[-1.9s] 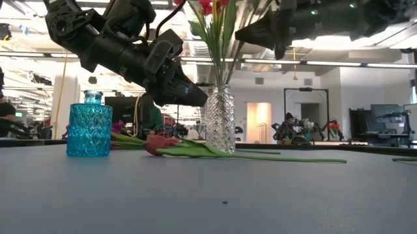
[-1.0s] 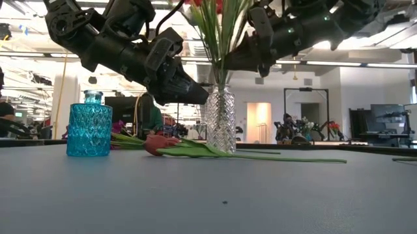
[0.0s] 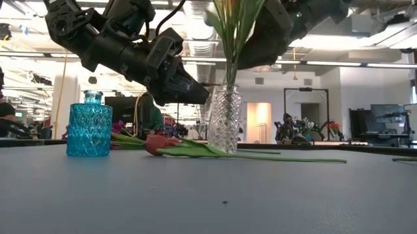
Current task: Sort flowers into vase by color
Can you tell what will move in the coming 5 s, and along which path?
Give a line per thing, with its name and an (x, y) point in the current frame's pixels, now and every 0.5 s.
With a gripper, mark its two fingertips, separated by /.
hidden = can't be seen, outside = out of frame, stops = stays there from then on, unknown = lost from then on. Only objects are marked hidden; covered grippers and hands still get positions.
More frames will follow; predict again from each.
purple flower bunch: (121, 138) (121, 138) (121, 138) (121, 138) (121, 138) (121, 138) (121, 138) (120, 138) (106, 125) (93, 70) (85, 2)
robot's left gripper: (207, 102)/(209, 97) (207, 102)/(209, 96) (207, 102)/(209, 96) (207, 102)/(209, 97) (192, 96)/(193, 90) (149, 75)/(150, 70) (153, 121)/(155, 120) (164, 150)/(165, 152) (144, 128)/(144, 128) (131, 55)/(131, 55) outside
robot's right gripper: (233, 63)/(234, 70) (232, 64)/(235, 70) (243, 76)/(243, 81) (284, 82)/(279, 86) (333, 58)/(326, 64) (344, 61)/(335, 70) (337, 68)/(328, 76) (332, 76)/(322, 79) (331, 75)/(321, 79) (315, 49)/(306, 59) outside

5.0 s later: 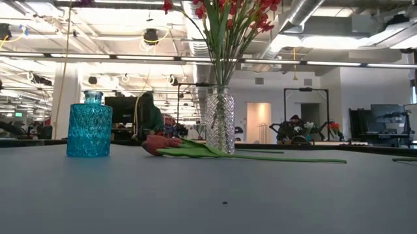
purple flower bunch: (85, 2) (57, 5) (30, 8) (8, 10) hidden hidden hidden hidden hidden hidden (113, 23)
robot's left gripper: outside outside outside outside outside (171, 1)/outside outside outside outside outside (127, 1)/(127, 0)
robot's right gripper: outside outside outside outside (232, 37)/(230, 36) outside outside outside outside outside (228, 2)/(221, 22)

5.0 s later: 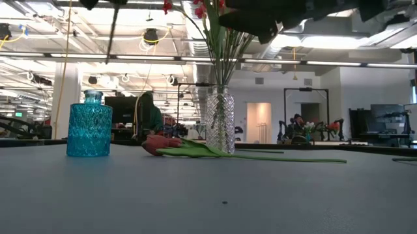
purple flower bunch: (113, 23) (107, 27) (101, 21) (109, 26) (113, 34) (116, 44) (119, 47) (119, 47) (120, 50) (118, 53) (121, 55)
robot's left gripper: (127, 1)/(127, 0) (114, 39)/(114, 39) (109, 22)/(109, 22) (115, 40)/(115, 40) (113, 62)/(113, 62) (112, 79)/(112, 79) (117, 77)/(117, 77) (117, 77)/(117, 77) (117, 78)/(117, 77) (99, 70)/(97, 62) (30, 73)/(16, 54)
robot's right gripper: (228, 2)/(221, 22) (228, 8)/(221, 26) (227, 6)/(220, 25) (226, 8)/(220, 26) (230, 7)/(222, 25) (232, 16)/(224, 33) (215, 32)/(225, 52) (215, 38)/(226, 56) (215, 38)/(226, 57) (215, 38)/(226, 57) (214, 15)/(217, 43)

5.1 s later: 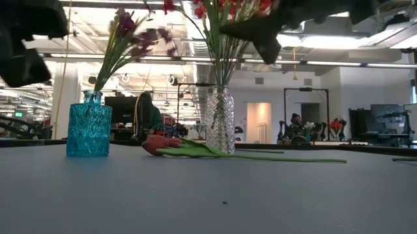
purple flower bunch: (407, 160) (407, 160) (407, 160) (407, 160) hidden hidden hidden hidden (196, 50) (168, 36) (114, 10)
robot's left gripper: (17, 79)/(3, 61) outside outside (27, 89)/outside (40, 84)/(8, 63) (86, 42)/(59, 23) outside outside (224, 3)/outside outside outside
robot's right gripper: outside/(220, 33) outside/(280, 17) outside/(415, 104) outside outside outside outside outside outside outside outside

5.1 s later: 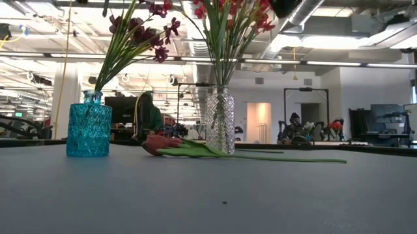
purple flower bunch: (123, 52) (123, 52) (123, 52) (122, 53) (121, 53) (123, 57) (117, 51) (114, 50) stops
purple flower bunch: (106, 8) (90, 18) (90, 27) (93, 32) (97, 37) (100, 42) stops
robot's left gripper: outside outside (99, 40)/(99, 40) (99, 52)/(99, 52) (104, 63)/(105, 63) (105, 69)/(105, 69) (104, 72)/(105, 69) (103, 60)/(103, 56) (93, 69)/(91, 65) (71, 78)/(67, 72) (52, 90)/(45, 83)
robot's right gripper: outside outside/(239, 33) (249, 7)/(232, 37) (241, 15)/(228, 41) (238, 18)/(226, 43) (239, 17)/(227, 43) (242, 13)/(228, 41) (244, 11)/(229, 40) (258, 34)/(241, 58) (273, 119)/(266, 120) (276, 153)/(275, 152)

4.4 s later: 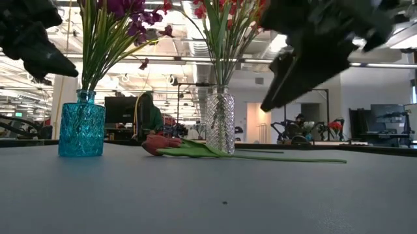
red tulip: (218, 151) (222, 152) (226, 152) (229, 152) (268, 87) (308, 21) (306, 10) (301, 11) (300, 12) (291, 12) hidden
robot's left gripper: (78, 73)/(76, 69) (56, 90)/(50, 84) (38, 101)/(28, 94) (28, 94)/(14, 85) (22, 56)/outside outside outside outside outside outside outside
robot's right gripper: (275, 104)/(264, 110) (276, 152)/(274, 151) (286, 164)/(286, 161) (299, 168)/(299, 168) (286, 44)/(286, 45) outside outside outside outside outside outside

